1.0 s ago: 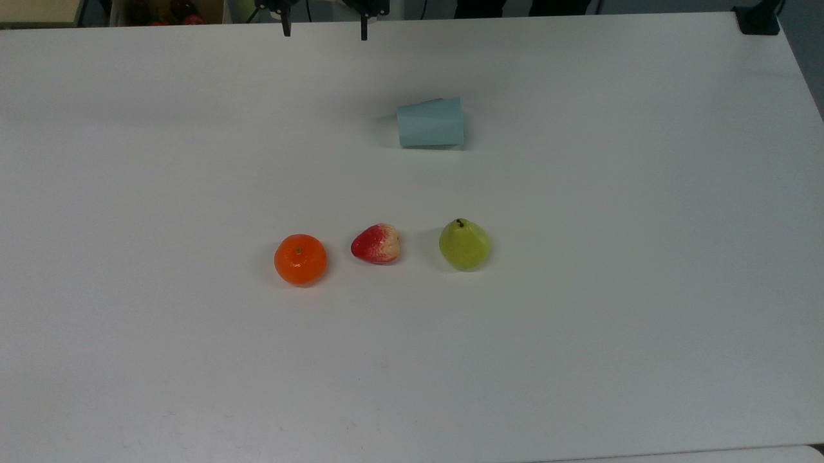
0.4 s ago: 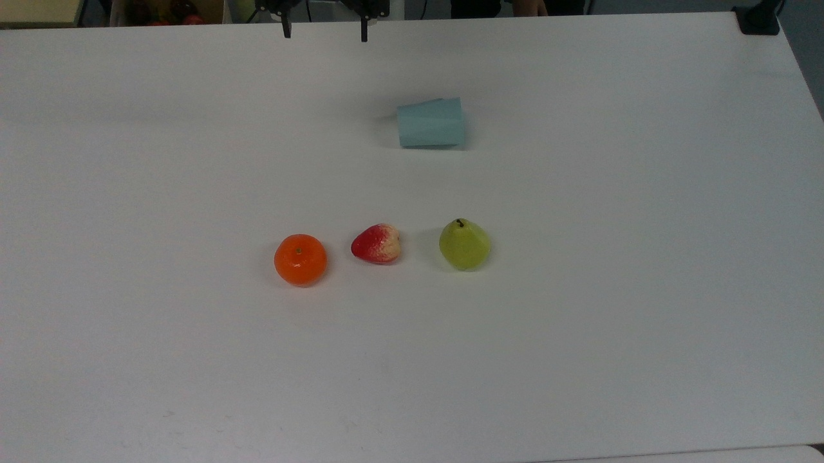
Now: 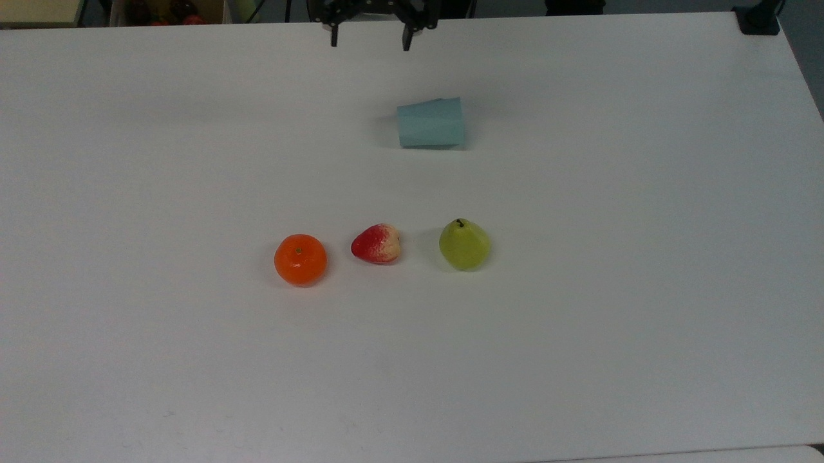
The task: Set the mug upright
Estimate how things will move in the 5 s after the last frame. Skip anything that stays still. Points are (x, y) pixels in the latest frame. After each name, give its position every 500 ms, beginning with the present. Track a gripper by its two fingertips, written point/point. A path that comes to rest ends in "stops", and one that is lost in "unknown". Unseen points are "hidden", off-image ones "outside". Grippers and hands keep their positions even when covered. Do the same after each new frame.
teal faceted mug: (431, 123) (431, 123) (431, 123) (429, 121) (422, 114) (406, 114) (421, 139) (443, 152) (451, 153) stops
gripper: (337, 47)/(401, 49) (405, 41)/(458, 49) (438, 68)/(475, 84) (427, 101)/(453, 117) (416, 106)/(422, 110) (396, 109)/(400, 111) (399, 132)/(405, 134) (431, 156)/(437, 156) (421, 160)/(439, 158) (365, 129)/(425, 128) (298, 55)/(365, 62)

